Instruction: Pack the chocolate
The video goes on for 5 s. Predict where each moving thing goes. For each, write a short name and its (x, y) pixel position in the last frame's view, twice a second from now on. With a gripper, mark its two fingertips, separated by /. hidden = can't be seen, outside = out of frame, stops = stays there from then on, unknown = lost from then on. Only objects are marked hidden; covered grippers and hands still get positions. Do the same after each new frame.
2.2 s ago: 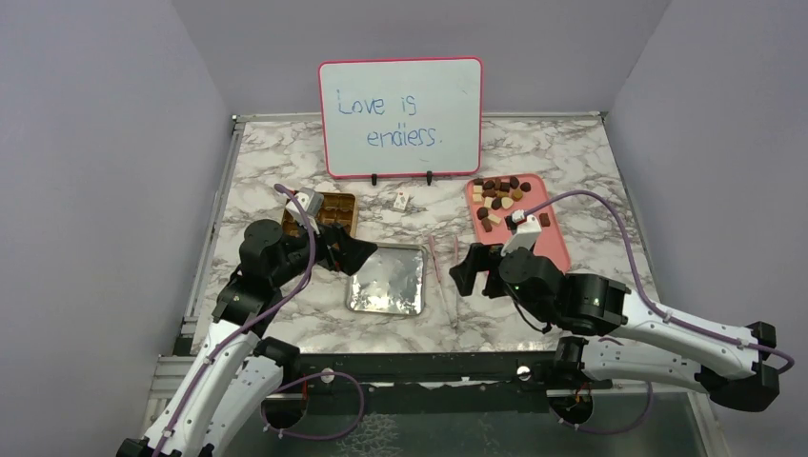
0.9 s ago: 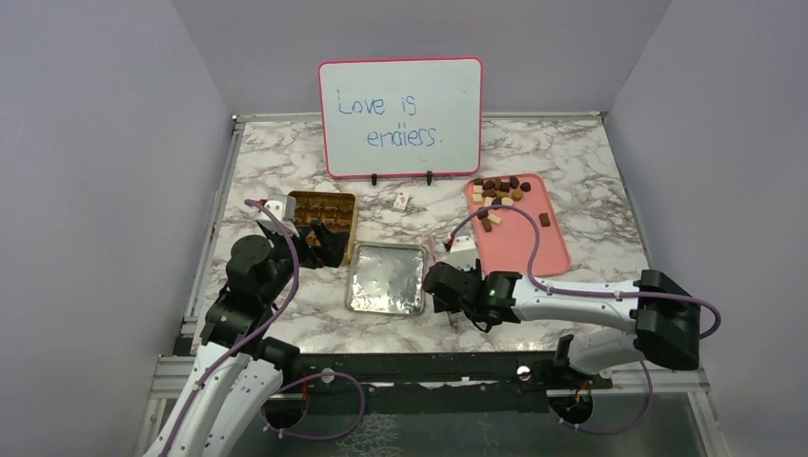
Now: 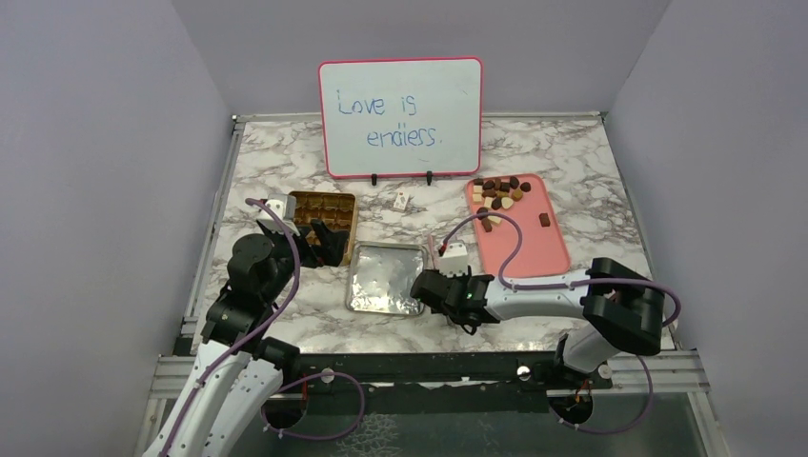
pink-tipped tongs: (446, 276) (446, 276) (446, 276) (441, 273) (424, 271) (419, 271) (423, 266) (462, 250) (485, 240) (496, 235) (494, 235)
robot's left gripper: (311, 226)/(346, 230) (312, 227)/(347, 230) (315, 232)/(348, 233) (334, 224)/(363, 222) (366, 237)/(390, 233) (368, 244)/(390, 241) (364, 238)/(391, 236) (345, 232)/(374, 236) (329, 233)/(362, 238) stops
robot's right gripper: (438, 296)/(456, 294) (438, 288)/(455, 287) (443, 286)/(456, 286) (442, 279)/(455, 277) (426, 286)/(437, 280) (421, 283)/(432, 277) (424, 279)/(436, 273) (451, 252)/(464, 249) (492, 233)/(504, 232) (493, 240)/(505, 239) (491, 241)/(502, 240)

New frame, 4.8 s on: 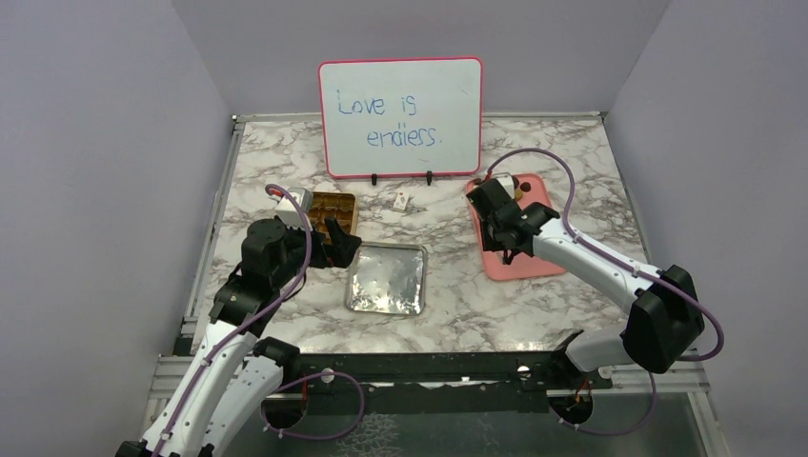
pink-tipped tongs: (495, 235) (494, 236) (493, 237) (493, 237) (475, 236) (429, 243) (370, 259) (361, 254) (359, 253) (375, 245) (391, 237)
brown rectangular chocolate: hidden hidden hidden hidden hidden (405, 226) (344, 246) stops
robot's left gripper: (327, 234)/(360, 238) (326, 234)/(359, 238) (325, 233)/(358, 237) (324, 233)/(357, 237) (305, 221)/(342, 222) (278, 214)/(316, 213) (270, 213)/(307, 212) (271, 214)/(309, 213) (271, 214)/(309, 213) (270, 214)/(307, 212) (278, 219)/(315, 216)
robot's right gripper: (492, 241)/(503, 239) (491, 243)/(503, 242) (491, 246)/(501, 245) (492, 246)/(500, 245) (481, 244)/(488, 243) (425, 259)/(431, 257) (376, 267)/(381, 264) (368, 263)/(373, 259) (364, 262)/(371, 258) (362, 262)/(372, 255) (374, 255)/(384, 249)

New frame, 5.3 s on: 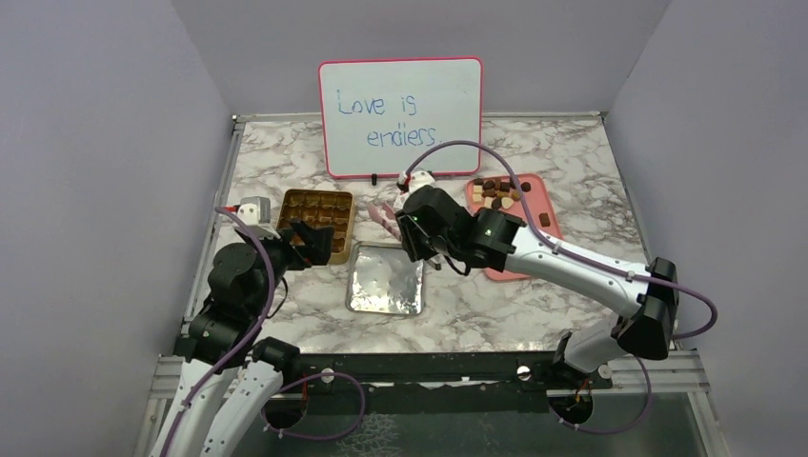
pink-tipped tongs: (401, 232) (480, 216) (504, 225) (499, 231) (497, 233) (494, 234) (495, 234) (497, 238) (499, 243) (500, 243) (486, 238)
robot's right gripper: (405, 243)/(416, 238) (477, 224)/(489, 222) (501, 234)/(515, 233) (494, 236)/(508, 236) (495, 238)/(509, 237) (493, 242)/(507, 241) (494, 242)/(506, 240) stops

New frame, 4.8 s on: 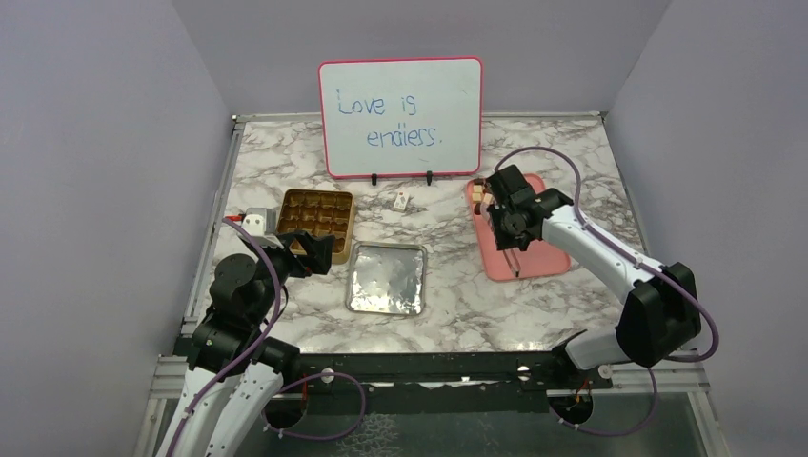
pink-tipped tongs: (500, 240) (465, 235) (395, 249) (347, 260) (341, 259) (351, 255) (374, 249) (395, 249) (415, 245) (459, 230) (511, 221)
white rectangular chocolate: (486, 210) hidden hidden hidden hidden (321, 245) hidden hidden hidden hidden hidden
robot's left gripper: (295, 232)/(332, 235) (287, 230)/(324, 230) (256, 218)/(297, 215) (240, 217)/(283, 211) (244, 220)/(286, 214) (252, 223)/(294, 217) (290, 222)/(327, 215) (332, 229)/(365, 227) (342, 231)/(373, 232) (337, 238)/(367, 241) (336, 238)/(367, 242)
robot's right gripper: (501, 246)/(508, 245) (466, 247)/(472, 245) (396, 263)/(402, 260) (351, 273)/(357, 268) (347, 274)/(356, 267) (356, 271)/(365, 264) (386, 263)/(396, 256) (397, 259)/(406, 252) (412, 259)/(422, 253) (461, 233)/(473, 230) (517, 225)/(529, 225)

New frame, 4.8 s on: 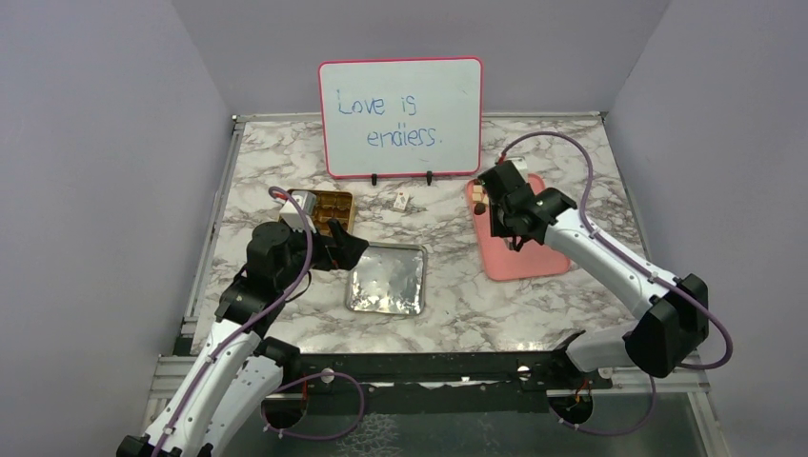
pink-tipped tongs: (500, 221) (529, 221) (540, 223) (541, 221) (542, 222) (540, 223) (535, 226) (519, 228) (481, 231) (413, 239) (350, 245)
brown square chocolate: hidden hidden hidden hidden hidden hidden hidden (506, 221) (460, 221) (388, 231) (322, 237)
robot's left gripper: (336, 238)/(367, 241) (336, 239)/(367, 242) (336, 239)/(367, 242) (336, 239)/(367, 242) (336, 239)/(367, 242) (336, 239)/(366, 242) (335, 238)/(366, 241) (327, 237)/(359, 238) (306, 229)/(341, 228) (271, 217)/(305, 212) (268, 219)/(300, 212)
robot's right gripper: (498, 227)/(510, 226) (537, 230)/(549, 231) (536, 229)/(548, 231) (536, 222)/(548, 224) (536, 227)/(547, 229) (534, 229)/(542, 230) (531, 231)/(538, 232) (527, 231)/(533, 232) (484, 238)/(489, 238) (418, 250)/(423, 248) (352, 258)/(357, 255)

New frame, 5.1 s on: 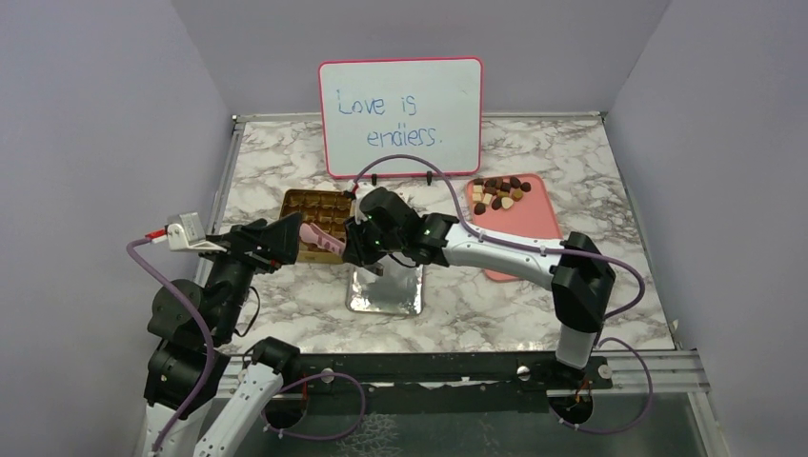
pink-tipped tongs: (337, 246) (330, 246) (336, 241) (352, 236) (435, 228) (478, 222) (483, 219) (486, 218) (486, 221) (488, 224) (490, 227)
robot's left gripper: (266, 218)/(298, 211) (264, 218)/(296, 213) (265, 220)/(299, 215) (275, 229)/(310, 223) (286, 233)/(324, 231) stops
robot's right gripper: (345, 257)/(350, 254) (333, 260)/(339, 255) (333, 261)/(341, 255) (351, 247)/(360, 241) (430, 229)/(441, 225) (487, 225)/(498, 224) (486, 228)/(498, 226) (483, 228)/(495, 227) (483, 231)/(494, 229) (489, 234)/(497, 232) (493, 237)/(502, 235)

